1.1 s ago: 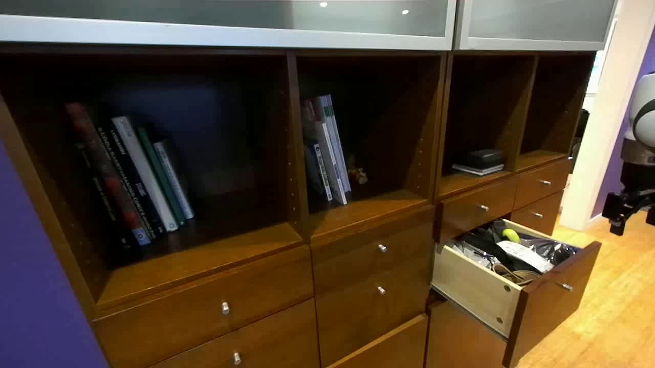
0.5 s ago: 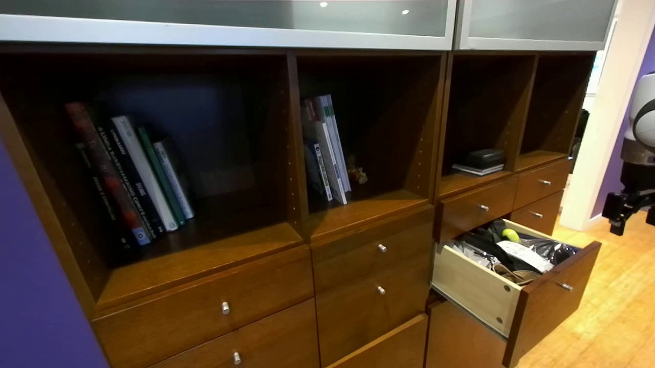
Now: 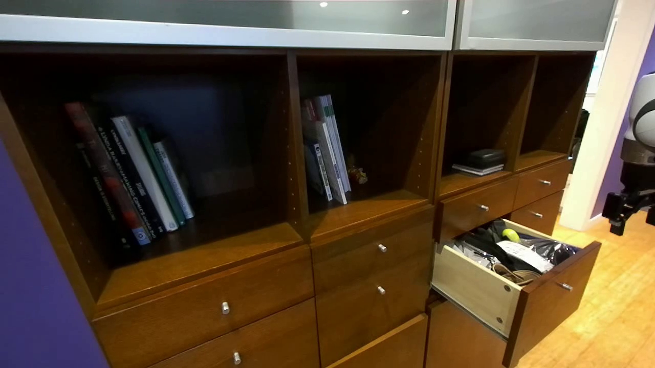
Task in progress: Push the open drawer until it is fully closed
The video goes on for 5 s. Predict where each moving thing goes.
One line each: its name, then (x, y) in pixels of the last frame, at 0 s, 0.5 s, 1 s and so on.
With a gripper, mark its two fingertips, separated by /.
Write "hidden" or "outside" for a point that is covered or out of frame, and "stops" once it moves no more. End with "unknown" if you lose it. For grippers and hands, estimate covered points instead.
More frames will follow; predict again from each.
wooden drawer with silver knob: (517, 282) (517, 282) (517, 282) (517, 282) (517, 282) (517, 282) (517, 282) (515, 281) (506, 276) (491, 269) (479, 263)
gripper: (652, 224)/(618, 233) (650, 227)/(618, 237) (645, 252)/(630, 267) (645, 258)/(642, 276) (647, 271)/outside (617, 282)/(624, 303) (586, 275)/(578, 292) (574, 276)/(561, 290) (559, 268)/(544, 280) (534, 254)/(521, 266) (507, 248)/(495, 258)

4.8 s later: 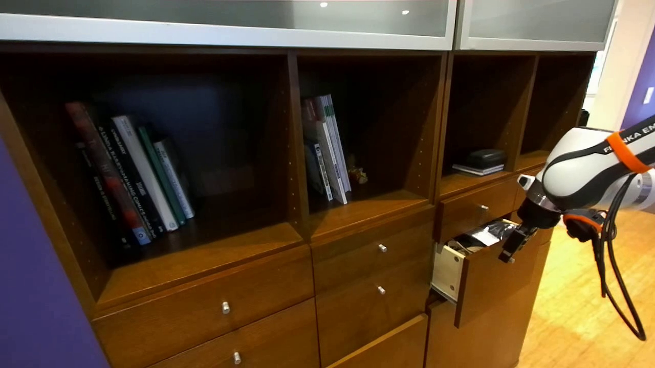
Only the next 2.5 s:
wooden drawer with silver knob: (481, 264) (476, 261) (472, 258) stops
gripper: (516, 248)/(503, 260) (500, 248)/(489, 257) (495, 242)/(482, 249) (512, 255)/(498, 264) (573, 257)/(557, 267) (634, 236)/(630, 248)

